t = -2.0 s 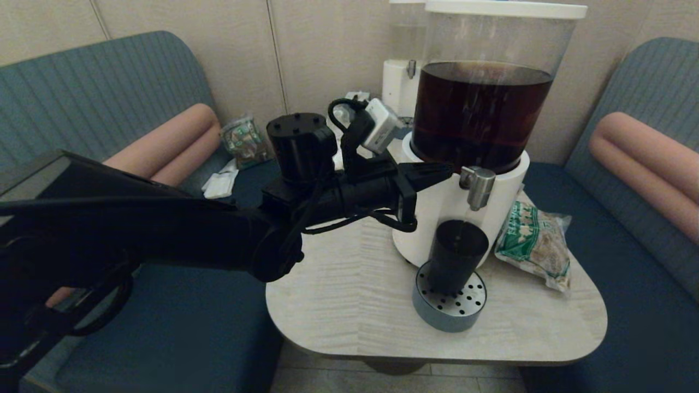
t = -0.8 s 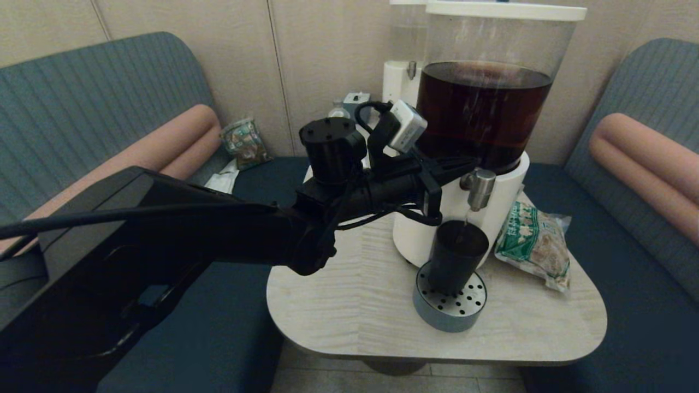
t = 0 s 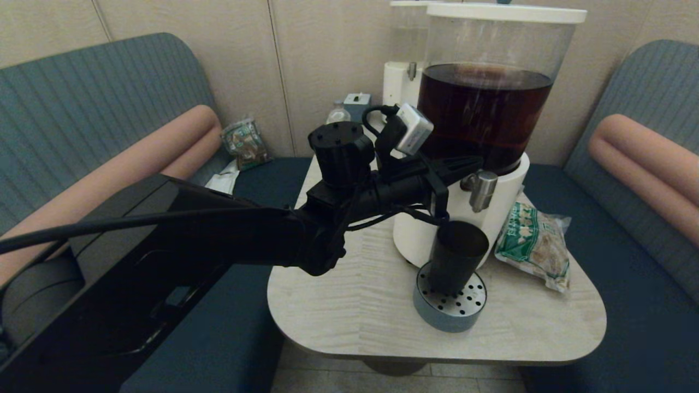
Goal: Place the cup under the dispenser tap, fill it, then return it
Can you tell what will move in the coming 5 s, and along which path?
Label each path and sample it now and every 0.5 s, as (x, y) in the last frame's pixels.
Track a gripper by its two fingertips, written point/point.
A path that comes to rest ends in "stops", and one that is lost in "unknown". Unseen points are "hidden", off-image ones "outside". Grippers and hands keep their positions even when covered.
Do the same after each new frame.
black robot gripper: (484, 163)/(481, 158) (487, 164)/(484, 159) (490, 162)/(487, 157) (490, 161)/(487, 156) (496, 133)/(493, 128) (449, 166)/(445, 160) (387, 261)/(370, 223) (410, 276)/(391, 232) (434, 292)/(412, 241) (453, 298)/(430, 244) (465, 292)/(441, 240)

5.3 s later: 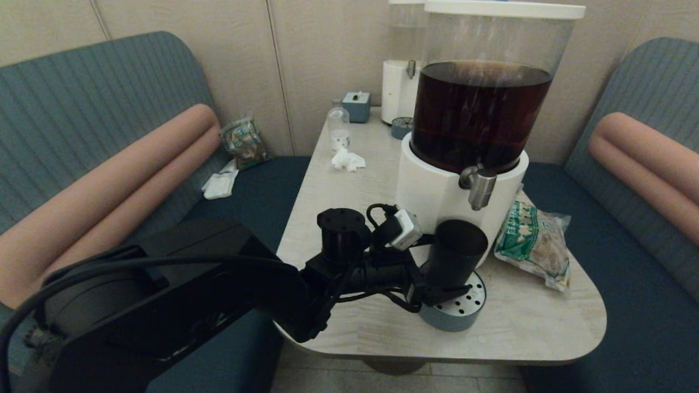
black plastic cup: (457, 257) (455, 255) (452, 253) (445, 245) (427, 235) (388, 218) (346, 199) (326, 197) (323, 211) stops
black robot gripper: (472, 288)/(447, 238) (482, 282)/(454, 235) (469, 271)/(450, 240) (460, 261)/(443, 233) (439, 251)/(425, 222) (397, 234)/(384, 207) (353, 214)/(342, 193) (332, 209)/(321, 192) (329, 223)/(317, 205) (330, 225)/(315, 205) (328, 227)/(310, 205)

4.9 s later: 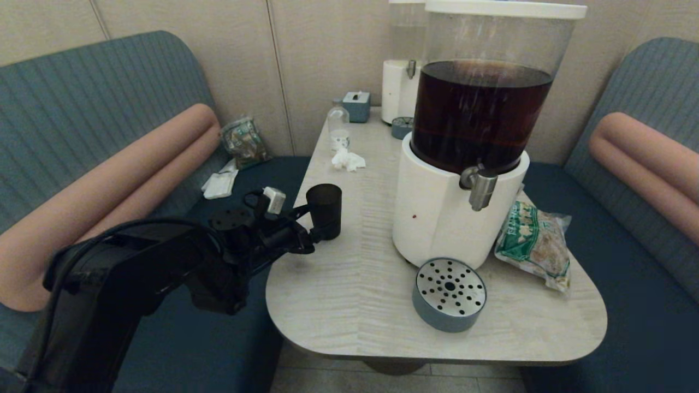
black robot gripper: (331, 227)/(312, 204) (322, 228)/(303, 206) (313, 213)/(294, 198) (264, 196)/(252, 185) (208, 187)/(203, 179) outside outside outside outside outside outside

